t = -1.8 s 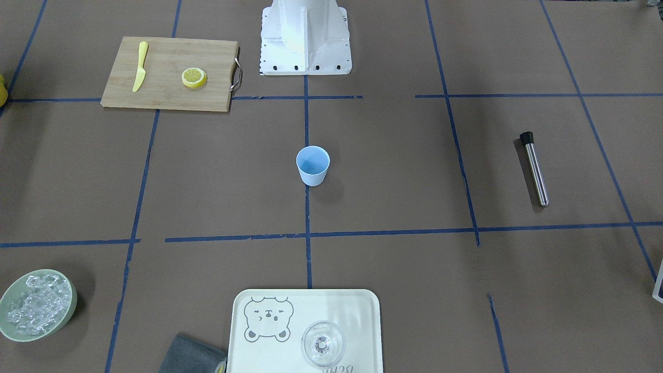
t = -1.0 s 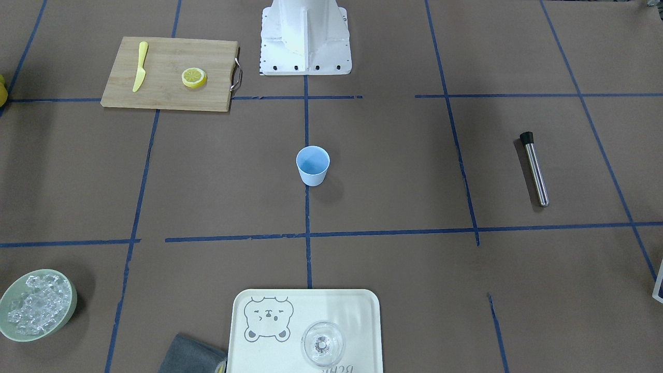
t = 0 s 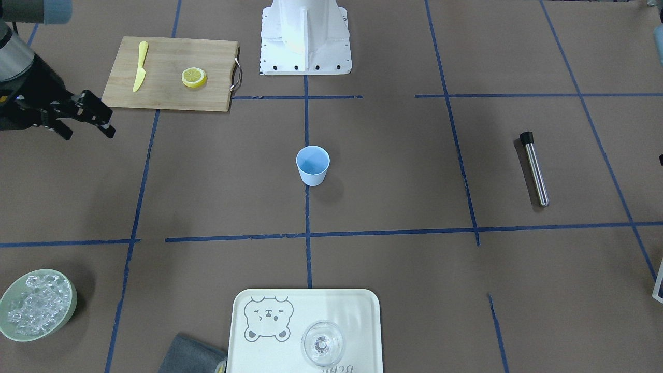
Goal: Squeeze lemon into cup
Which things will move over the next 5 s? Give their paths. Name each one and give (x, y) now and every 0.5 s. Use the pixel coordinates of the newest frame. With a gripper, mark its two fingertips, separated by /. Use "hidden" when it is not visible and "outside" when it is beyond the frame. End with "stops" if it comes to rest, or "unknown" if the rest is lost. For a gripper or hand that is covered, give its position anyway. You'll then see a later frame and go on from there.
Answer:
robot's left gripper: outside outside/(627, 171) (657, 180)/(613, 173) stops
robot's right gripper: (111, 136)/(71, 137) (181, 96)/(145, 96) (195, 78)/(161, 77) (204, 76)/(172, 77) (212, 81)/(180, 82) (212, 81)/(180, 82) (211, 81)/(179, 81) stops

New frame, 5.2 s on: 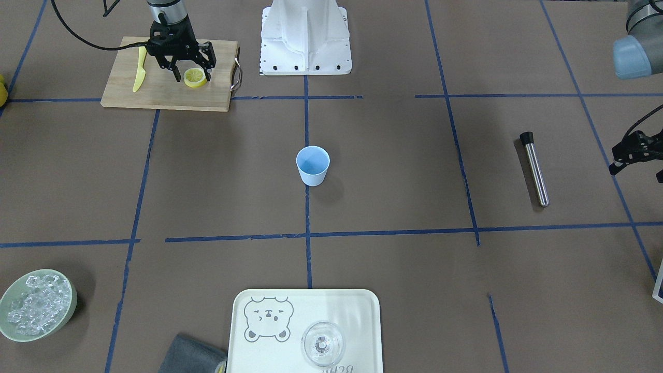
yellow lemon slice: (194, 76) (194, 76) (194, 76) (194, 76) (194, 76) (194, 76) (193, 77) (192, 76) (191, 76) (203, 83) (229, 99)
robot's right gripper: (207, 81)/(181, 81) (207, 79)/(178, 79) (208, 76)/(179, 76) (209, 74)/(180, 74) (207, 74)/(182, 74) (205, 75)/(185, 75) (204, 71)/(190, 71) (199, 68)/(194, 68) (199, 69)/(193, 69) (199, 70)/(193, 70) (221, 69)/(218, 69)

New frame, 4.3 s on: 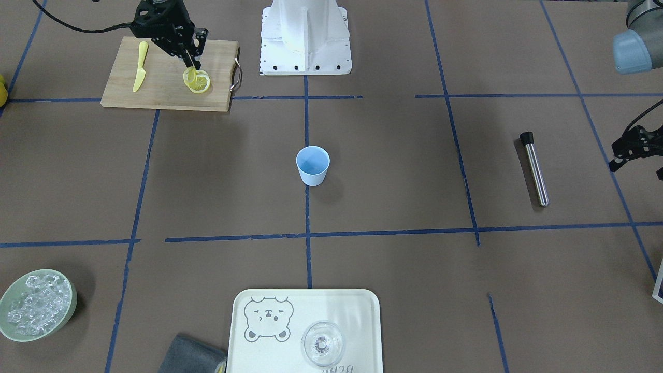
yellow lemon slice: (191, 76) (216, 91) (242, 107) (268, 122) (288, 137) (308, 152) (312, 160) (312, 166) (313, 171) stops
robot's left gripper: (657, 177)/(613, 169) (657, 177)/(612, 169) (657, 177)/(612, 169) (657, 178)/(612, 169) (657, 178)/(612, 169) (657, 178)/(612, 169) (657, 178)/(612, 169) (657, 178)/(612, 170) (656, 179)/(612, 170) (653, 181)/(610, 173) (613, 181)/(575, 177)
robot's right gripper: (198, 69)/(192, 69) (207, 69)/(203, 69) (240, 72)/(236, 73) (278, 113)/(274, 113) (308, 146)/(304, 146) (318, 149)/(315, 148) (320, 144)/(315, 144) (327, 143)/(305, 141) (332, 142)/(296, 139) (282, 152)/(244, 148) (197, 159)/(151, 161)

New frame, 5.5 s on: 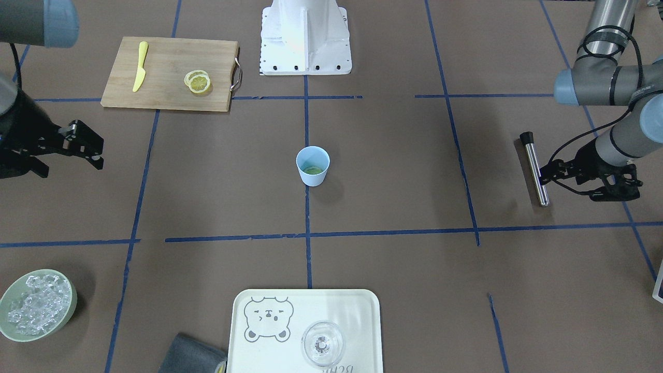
steel muddler with black tip: (535, 169) (535, 169) (535, 169) (535, 169) (537, 169) (524, 161) (510, 153) (496, 144) (457, 126) (415, 107) (385, 111)
robot's left gripper: (576, 182)/(542, 182) (562, 181)/(529, 181) (560, 182)/(528, 182) (557, 183)/(527, 183) (543, 184)/(534, 184) (544, 181)/(533, 180) (564, 171)/(549, 168) (514, 155)/(497, 150) (468, 130)/(451, 120) (426, 109)/(409, 98) (374, 105)/(359, 97)
robot's right gripper: (101, 166)/(50, 173) (68, 163)/(17, 172) (62, 164)/(11, 172) (60, 164)/(9, 172) (59, 162)/(8, 171) (59, 161)/(9, 169) (59, 159)/(8, 167) (59, 160)/(8, 168) (40, 164)/outside (12, 175)/outside outside

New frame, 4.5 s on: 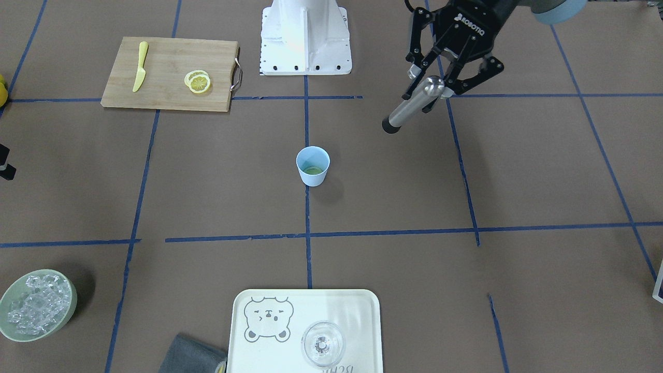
steel muddler with black tip: (412, 106) (383, 111) (355, 117) (326, 122) (322, 131) (318, 141) (315, 146) (314, 147) (313, 148) (320, 135) (357, 128)
robot's left gripper: (422, 108)/(405, 97) (372, 106)/(358, 98) (353, 121)/(341, 115) (332, 121)/(319, 115) (323, 131)/(310, 126) (320, 139)/(307, 134) (320, 148)/(308, 144) (319, 154)/(307, 150) (317, 146)/(304, 141) (313, 123)/(300, 116) (355, 130)/(344, 119)
robot's right gripper: (11, 176)/outside outside outside outside stops

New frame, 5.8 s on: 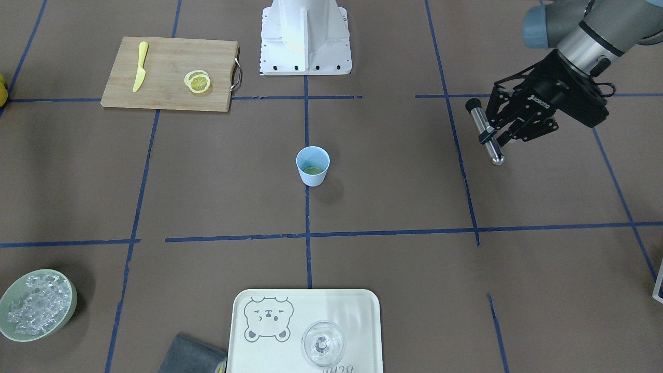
steel muddler with black tip: (485, 132) (504, 145) (523, 158) (522, 164) (503, 164) (495, 165) stops
robot's left gripper: (488, 147)/(477, 141) (523, 156)/(512, 155) (547, 176)/(536, 177) (517, 178)/(506, 178) (504, 177)/(493, 178) (508, 180)/(490, 182) (520, 177)/(483, 180) (575, 181)/(532, 182) (649, 181)/(598, 178) (662, 173)/(613, 167) outside/(616, 168)

